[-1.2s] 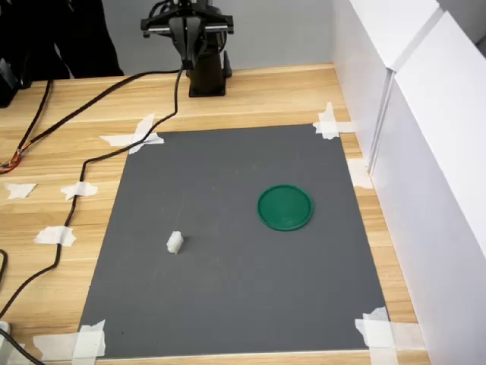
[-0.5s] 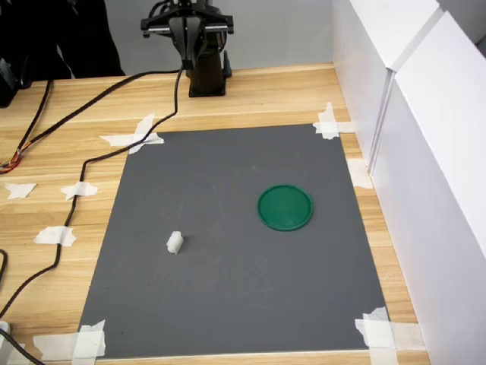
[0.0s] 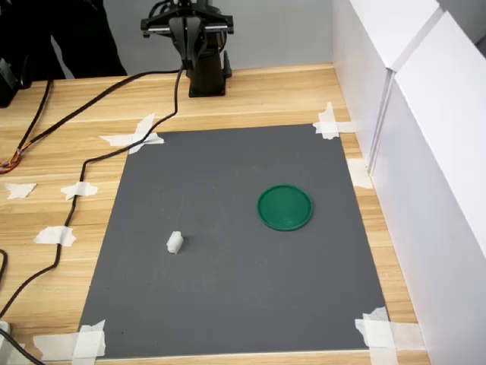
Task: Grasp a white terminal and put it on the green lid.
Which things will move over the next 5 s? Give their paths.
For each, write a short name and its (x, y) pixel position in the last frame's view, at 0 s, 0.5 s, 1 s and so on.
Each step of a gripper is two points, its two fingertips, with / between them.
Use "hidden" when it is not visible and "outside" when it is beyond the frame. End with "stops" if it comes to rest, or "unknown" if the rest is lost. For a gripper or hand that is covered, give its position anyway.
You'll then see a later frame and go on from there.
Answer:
gripper: (189, 67)/(189, 67) (189, 67)/(189, 67) (189, 67)/(189, 67) (189, 67)/(189, 67) (193, 89)/(193, 89) (211, 105)/(193, 111) (203, 140)/(151, 154) (180, 204)/(127, 208) (200, 219)/(148, 226) (210, 229)/(160, 236) (209, 232)/(160, 240)

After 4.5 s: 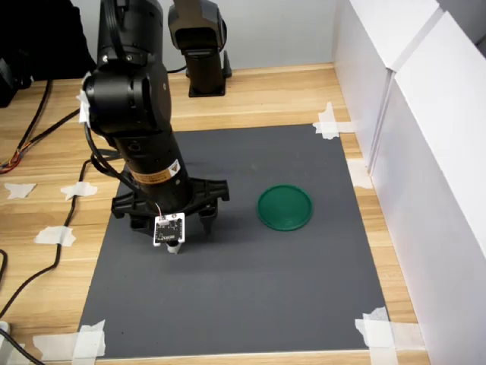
white terminal: (175, 242) (175, 242) (175, 242) (175, 242) (173, 242) hidden (295, 191) (291, 194) stops
gripper: (210, 229)/(160, 236) (209, 232)/(160, 240) (194, 234)/(145, 242) (197, 241)/(148, 249) (187, 243)/(167, 246) (206, 226)/(199, 228) (297, 194)/(291, 197) (293, 192)/(285, 197) (305, 180)/(269, 202) (175, 137)/(174, 137) (127, 62)/(127, 62)

